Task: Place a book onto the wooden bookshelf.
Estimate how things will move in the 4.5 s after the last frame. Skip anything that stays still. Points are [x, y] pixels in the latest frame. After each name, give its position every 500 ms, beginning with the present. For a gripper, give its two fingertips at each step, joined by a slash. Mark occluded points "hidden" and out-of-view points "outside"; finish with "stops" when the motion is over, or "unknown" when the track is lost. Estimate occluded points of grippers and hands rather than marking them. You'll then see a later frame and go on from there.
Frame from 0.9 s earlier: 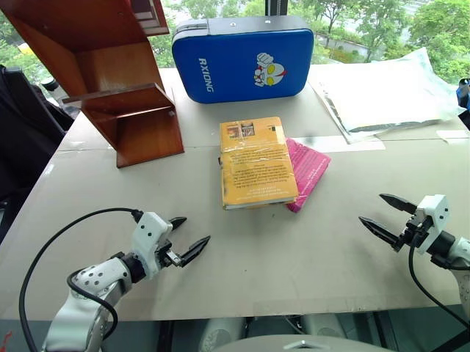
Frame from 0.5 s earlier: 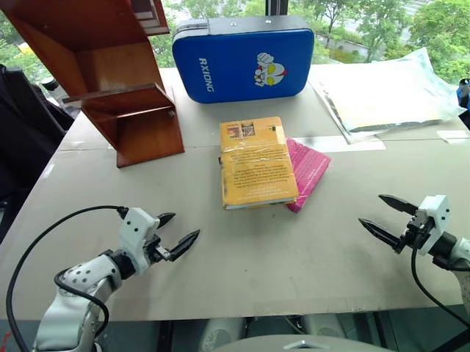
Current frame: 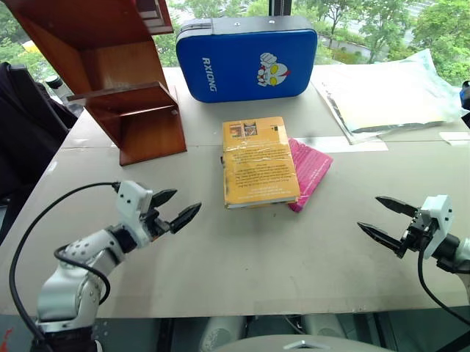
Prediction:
yellow book: [258, 162] [258, 162] [264, 161] [263, 139] [259, 43] [178, 44] [136, 64] [117, 70] [111, 72] [111, 72]
left gripper: [177, 190]/[201, 203] [222, 169]/[231, 163] [239, 182]/[248, 166] [244, 163]/[249, 154] [225, 48]/[232, 55] [153, 43]/[158, 53] [121, 61]/[125, 70] [104, 64]/[108, 74] [54, 62]/[65, 89] [130, 101]/[162, 129]
right gripper: [375, 197]/[357, 222] [377, 173]/[363, 208] [380, 172]/[368, 213] [380, 164]/[367, 205] [370, 123]/[353, 155] [352, 85]/[339, 108] [347, 86]/[331, 108] [349, 90]/[329, 113] [348, 95]/[328, 118] [349, 124]/[329, 147]

